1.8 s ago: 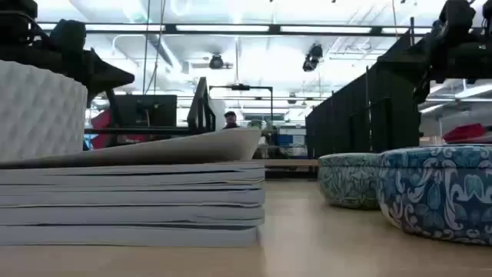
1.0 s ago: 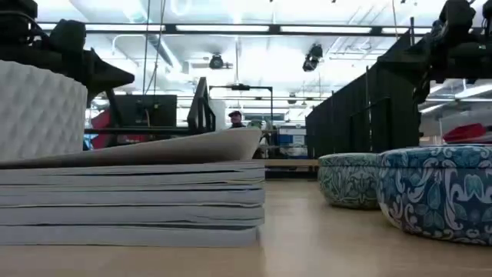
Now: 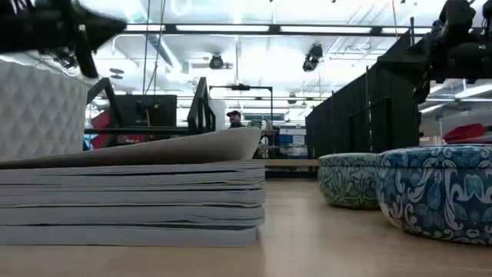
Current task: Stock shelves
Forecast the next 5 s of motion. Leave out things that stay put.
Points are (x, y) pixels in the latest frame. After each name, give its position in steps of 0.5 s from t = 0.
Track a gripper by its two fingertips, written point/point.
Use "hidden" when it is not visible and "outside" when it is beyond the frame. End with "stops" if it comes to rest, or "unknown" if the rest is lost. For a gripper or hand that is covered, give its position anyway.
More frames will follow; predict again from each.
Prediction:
white textured pot: (29, 128) (29, 128) (29, 128) (29, 128) (75, 98) (155, 87) (237, 102) (270, 110) (270, 114) (270, 117) (270, 119)
left gripper: (125, 24)/(125, 26) outside (61, 41)/(101, 62) (60, 79)/(90, 96) (86, 60)/(102, 70) (146, 51)/(156, 55) (218, 86)/(223, 85) (246, 101)/(250, 99) (246, 104)/(250, 102) stops

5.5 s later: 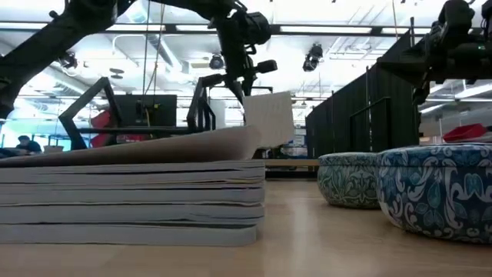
white textured pot: (269, 121) (263, 125) (258, 130) (253, 133) (248, 134) stops
left gripper: (244, 108)/(249, 105) (250, 100)/(256, 99) (255, 92)/(263, 92) (284, 74)/(292, 63) (287, 108)/(292, 103) (290, 132)/(293, 132) (295, 114)/(298, 114) outside outside outside outside

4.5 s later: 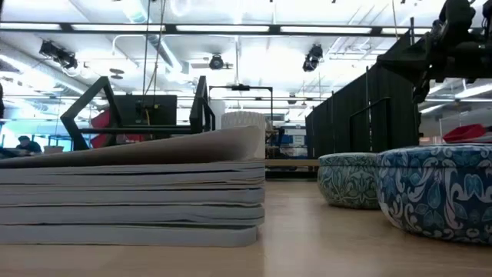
black mesh cup: hidden hidden hidden hidden (134, 94) (209, 123) (281, 154) stops
left gripper: outside outside outside outside (141, 65)/(145, 65) (212, 97)/(217, 97) (284, 132)/(290, 132) (276, 68)/(293, 58) (225, 60)/(241, 49) (183, 60)/(197, 48) (156, 73)/(167, 61)
right gripper: (377, 58)/(377, 61) (377, 58)/(377, 60) (377, 55)/(377, 57) (379, 46)/(379, 49) (379, 45)/(379, 48) (379, 45)/(379, 48) (378, 48)/(378, 51) (373, 60)/(375, 63) (318, 26)/(322, 29) (276, 6)/(276, 24) (266, 42)/(262, 67)

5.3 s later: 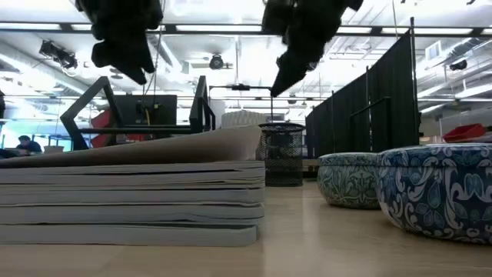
black mesh cup: (281, 155) (284, 150) (299, 128) (326, 119) (338, 132) (338, 145) stops
left gripper: (144, 85)/(152, 72) (141, 85)/(150, 71) (147, 83)/(156, 68) (156, 79)/(167, 62) (155, 79)/(169, 63) (155, 79)/(171, 63) (134, 79)/(150, 61) (112, 79)/(129, 60) (85, 81)/(105, 60) (45, 98)/(77, 76) (42, 146)/(89, 126)
right gripper: (271, 94)/(274, 97) (278, 134)/(282, 135) (294, 100)/(298, 102) (319, 99)/(322, 99) (333, 117)/(336, 117) (331, 127)/(335, 128) (310, 82)/(313, 90) (288, 37)/(291, 52) (262, 6)/(265, 28) (232, 41)/(238, 67) (246, 121)/(257, 136)

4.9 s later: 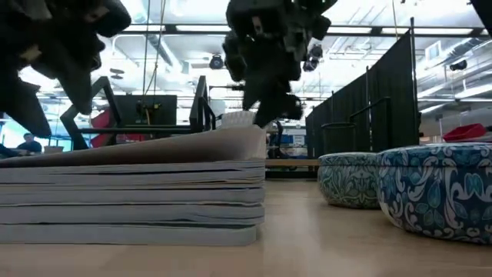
illustrated Acadia notebook: (121, 168) (121, 168) (111, 169) (100, 166) (103, 124) (140, 91) (155, 91) (164, 67) (172, 42) (177, 49) (181, 76)
left gripper: (48, 138)/(87, 115) (19, 181)/(98, 169) (35, 185)/(108, 163) (67, 159)/(101, 145) (95, 95)/(117, 88) (134, 41)/(150, 40) (143, 46)/(158, 48) outside outside outside outside
right gripper: (244, 110)/(256, 128) (250, 167)/(262, 168) (224, 160)/(237, 163) (247, 96)/(253, 98) (256, 77)/(259, 80) (270, 119)/(274, 121) (271, 133)/(275, 138) (271, 80)/(273, 93) (271, 26)/(271, 47) (272, 5)/(270, 29) (272, 7)/(270, 29)

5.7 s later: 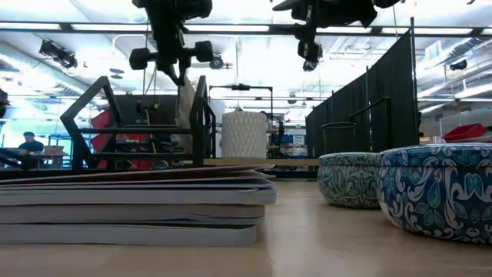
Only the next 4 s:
left gripper: (180, 85)/(184, 85) (187, 83)/(194, 82) (193, 80)/(201, 77) (198, 74)/(206, 71) (200, 66)/(209, 64) (202, 54)/(212, 52) (196, 45)/(207, 38) (147, 85)/(168, 73) (80, 153)/(127, 143)
right gripper: (273, 8)/(271, 29) (273, 8)/(271, 29) (273, 8)/(271, 29) (273, 8)/(271, 29) (273, 8)/(271, 29) (273, 10)/(271, 30) (273, 16)/(274, 35) (280, 28)/(281, 46) (298, 48)/(300, 61)

